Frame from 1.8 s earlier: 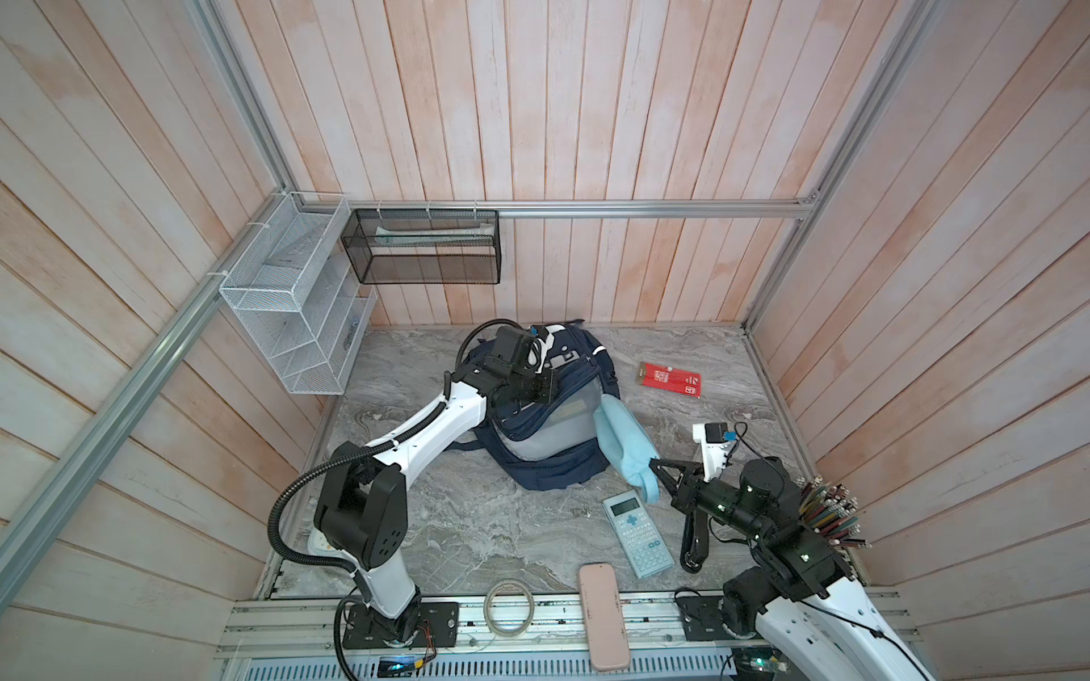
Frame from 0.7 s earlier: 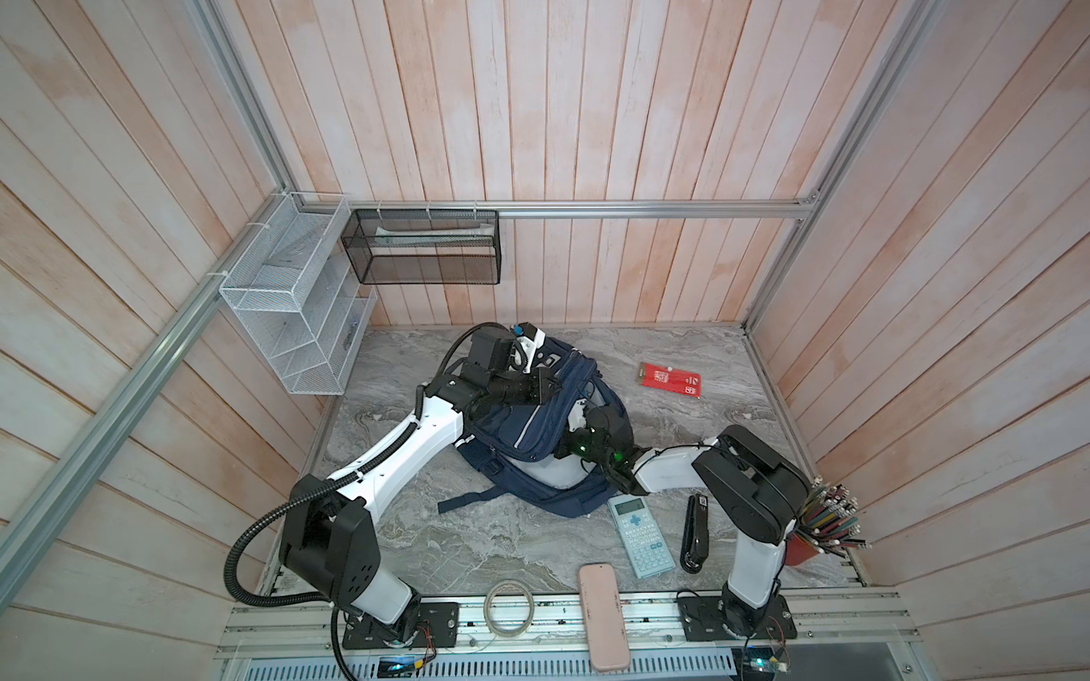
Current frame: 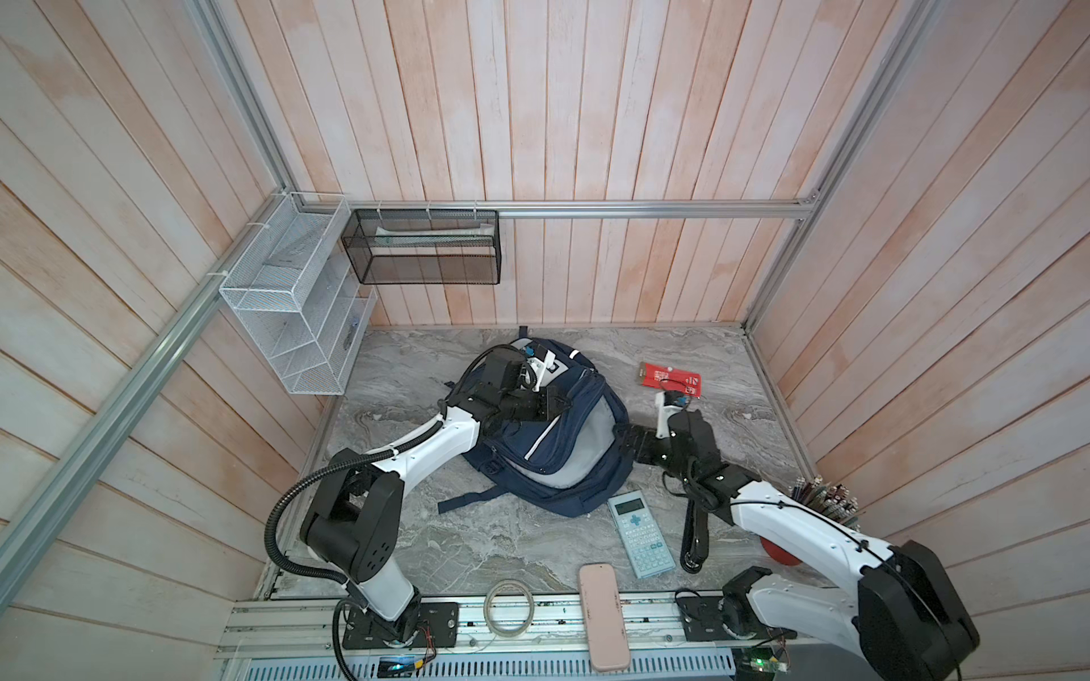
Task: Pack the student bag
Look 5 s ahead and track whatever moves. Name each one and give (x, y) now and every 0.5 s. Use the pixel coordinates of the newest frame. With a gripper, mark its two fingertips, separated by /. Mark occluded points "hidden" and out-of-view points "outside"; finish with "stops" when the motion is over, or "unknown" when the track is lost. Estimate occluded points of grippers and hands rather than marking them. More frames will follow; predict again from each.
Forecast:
left gripper: (560, 402)/(559, 409) (560, 402)/(559, 409) (560, 402)/(559, 409) (559, 390)/(557, 396) (559, 385)/(557, 392) (564, 388)/(562, 395) (572, 400)/(571, 407) (577, 410)/(576, 417) (576, 409)/(574, 418) (611, 378)/(603, 392) (645, 369)/(635, 385)
right gripper: (623, 432)/(625, 451) (693, 434)/(685, 456) (691, 429)/(685, 451) (612, 419)/(612, 433) (577, 418)/(578, 429) (620, 405)/(620, 429) (671, 356)/(663, 373) (668, 339)/(661, 358) (664, 372)/(657, 388) (670, 385)/(663, 398) (674, 386)/(668, 397)

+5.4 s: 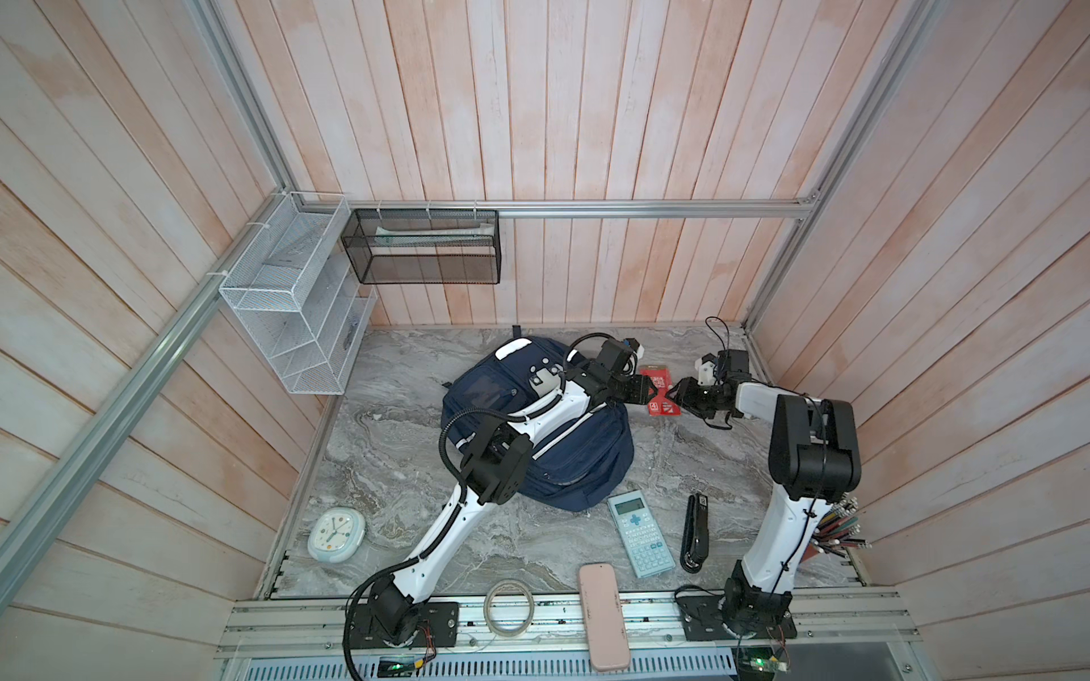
flat red packet: (659, 390) (661, 389) (663, 388) (680, 390) (676, 407) (642, 427) hidden hidden hidden hidden hidden
left gripper: (657, 385)/(652, 400) (659, 388)/(654, 402) (660, 392)/(657, 403) (673, 378)/(661, 397) (599, 441)/(588, 461) (594, 453)/(584, 466) (583, 429)/(576, 439) (571, 405)/(567, 412) (576, 411)/(574, 418) (560, 412)/(557, 430) (519, 428)/(515, 441)
right gripper: (673, 388)/(668, 397) (673, 395)/(670, 402) (673, 401)/(672, 408) (686, 412)/(686, 419) (683, 427)/(685, 434) (654, 446)/(656, 453) (621, 434)/(622, 442) (589, 423)/(589, 431) (597, 438)/(599, 452) (594, 477)/(596, 493) (603, 456)/(604, 468)

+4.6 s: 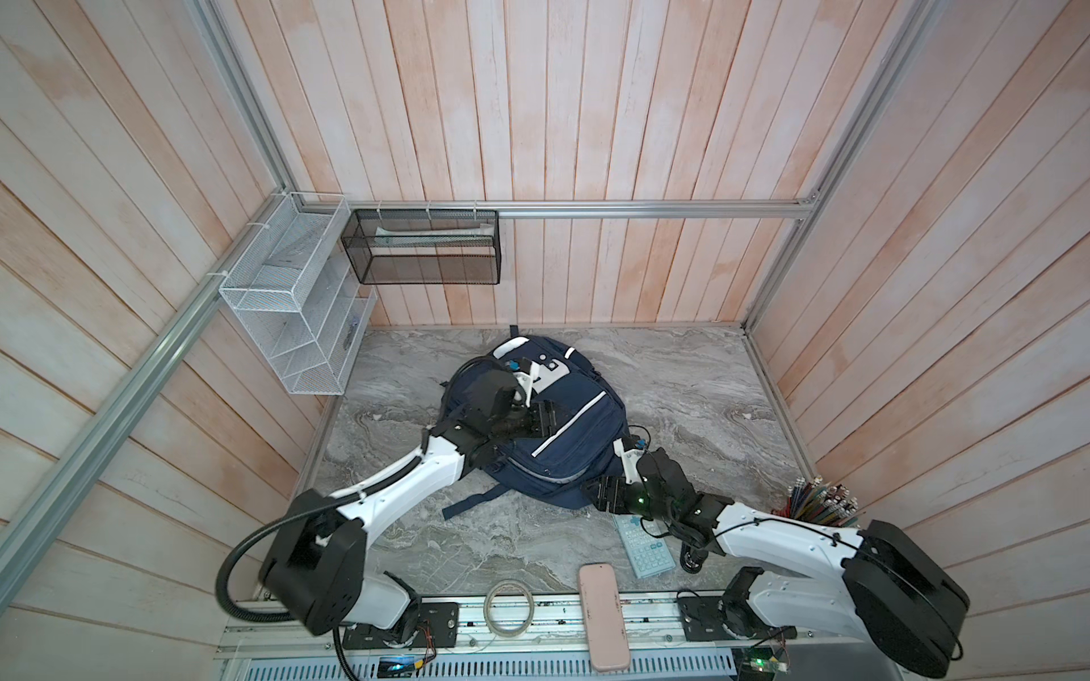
navy blue backpack: (535, 419) (536, 412) (545, 407) (554, 406) (558, 407) (555, 410) (551, 406) (551, 407) (548, 408) (543, 411) (538, 410)
left gripper: (555, 412)/(552, 432) (510, 432)/(506, 443) (505, 434)/(502, 442) (511, 435)/(508, 442) (513, 439)/(510, 446) (507, 436)/(503, 443) (497, 419)/(494, 427) (497, 414)/(498, 423) (507, 449)/(505, 458) (499, 447)/(497, 455) (484, 434)/(483, 442)
right gripper: (593, 485)/(594, 502) (606, 449)/(606, 459) (590, 467)/(591, 474) (559, 472)/(560, 480) (534, 461)/(536, 470) (548, 469)/(550, 477) (574, 475)/(576, 483) (539, 466)/(541, 475) (538, 465)/(540, 473) (571, 464)/(572, 473) (569, 460)/(571, 469)

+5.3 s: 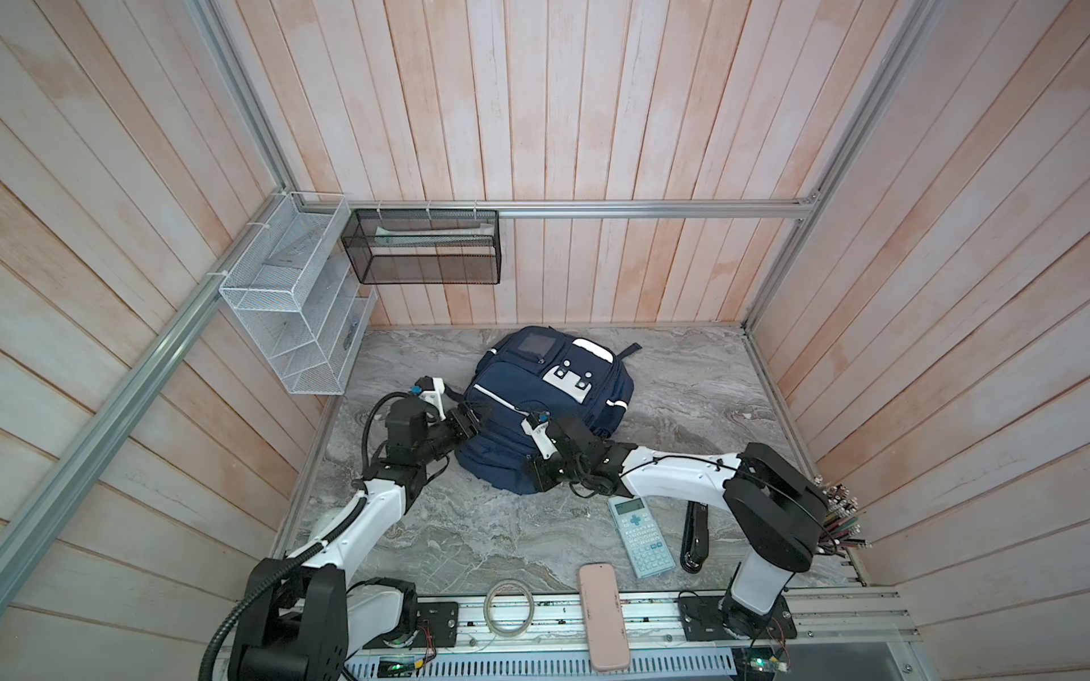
left gripper: (484, 414)/(484, 424) (499, 441)/(498, 449) (496, 452)/(494, 459) (482, 453)/(480, 460) (468, 439)/(468, 447) (471, 435)/(470, 443) (484, 439)/(482, 446) (503, 448)/(502, 455) (523, 456)/(521, 464) (519, 454)/(517, 462) (500, 449)/(498, 458)
right gripper: (528, 466)/(530, 475) (529, 471)/(531, 479) (576, 453)/(578, 461) (603, 448)/(604, 456) (594, 433)/(599, 444) (579, 434)/(586, 444) (564, 449)/(571, 455) (554, 449)/(561, 455) (548, 443)/(555, 448) (547, 446)/(553, 451) (545, 453)/(552, 458)

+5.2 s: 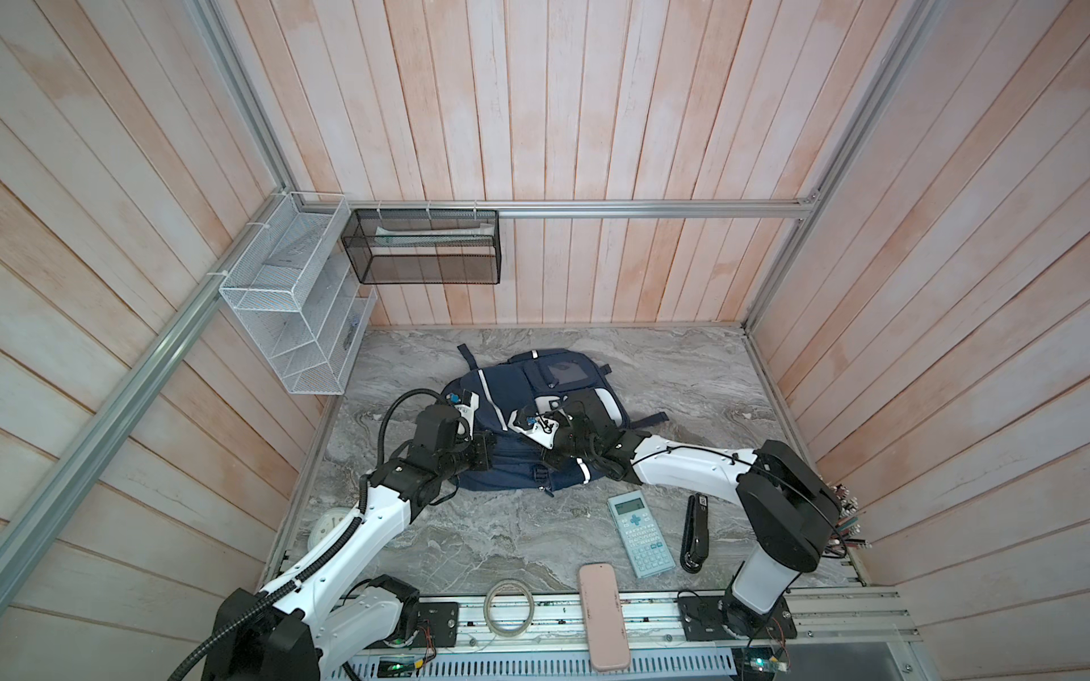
navy blue backpack: (535, 419) (553, 419) (557, 419) (563, 415) (575, 412) (579, 414) (579, 414) (579, 414) (574, 417) (545, 422) (531, 425)
left gripper: (492, 448)/(491, 456) (526, 454)/(524, 462) (532, 458)/(531, 466) (501, 436)/(500, 447) (499, 421)/(496, 437) (543, 442)/(536, 461) (552, 458)/(543, 478) (547, 451)/(542, 468) (521, 438)/(518, 448) (534, 454)/(531, 464) (541, 463)/(538, 474)
right gripper: (545, 456)/(552, 461) (576, 466)/(581, 471) (573, 477)/(578, 482) (578, 477)/(583, 482) (597, 472)/(603, 477) stops

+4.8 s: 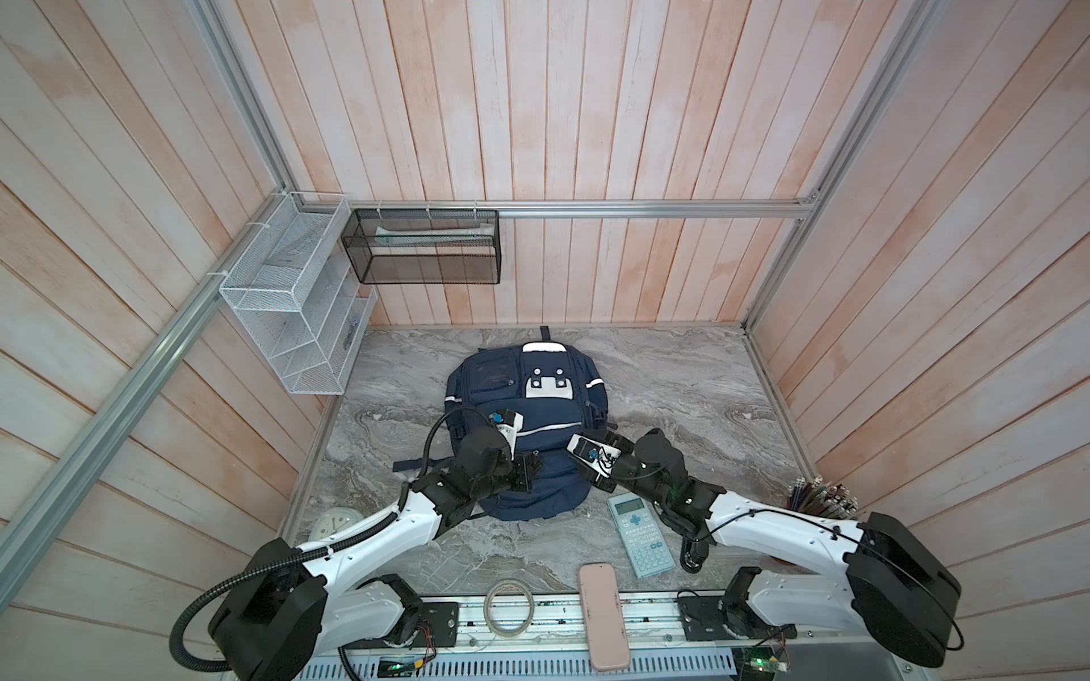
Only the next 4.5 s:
navy blue backpack: (528, 426) (536, 424) (544, 423) (552, 422) (552, 420) (550, 418) (535, 419) (516, 419) stops
left gripper: (542, 463)/(538, 473) (541, 464)/(538, 474) (540, 464)/(537, 474) (540, 465)/(536, 475) (542, 464)/(539, 474) (525, 451)/(523, 460) (517, 451)/(514, 459) (520, 463)/(516, 472) (531, 465)/(525, 478) (555, 442)/(549, 462)
right gripper: (591, 477)/(596, 482) (597, 469)/(602, 475) (604, 462)/(609, 468) (610, 455)/(615, 461) (579, 481)/(585, 486) (568, 484)/(573, 489) (573, 481)/(578, 486) (584, 473)/(590, 478) (604, 453)/(608, 462) (619, 473)/(622, 497)

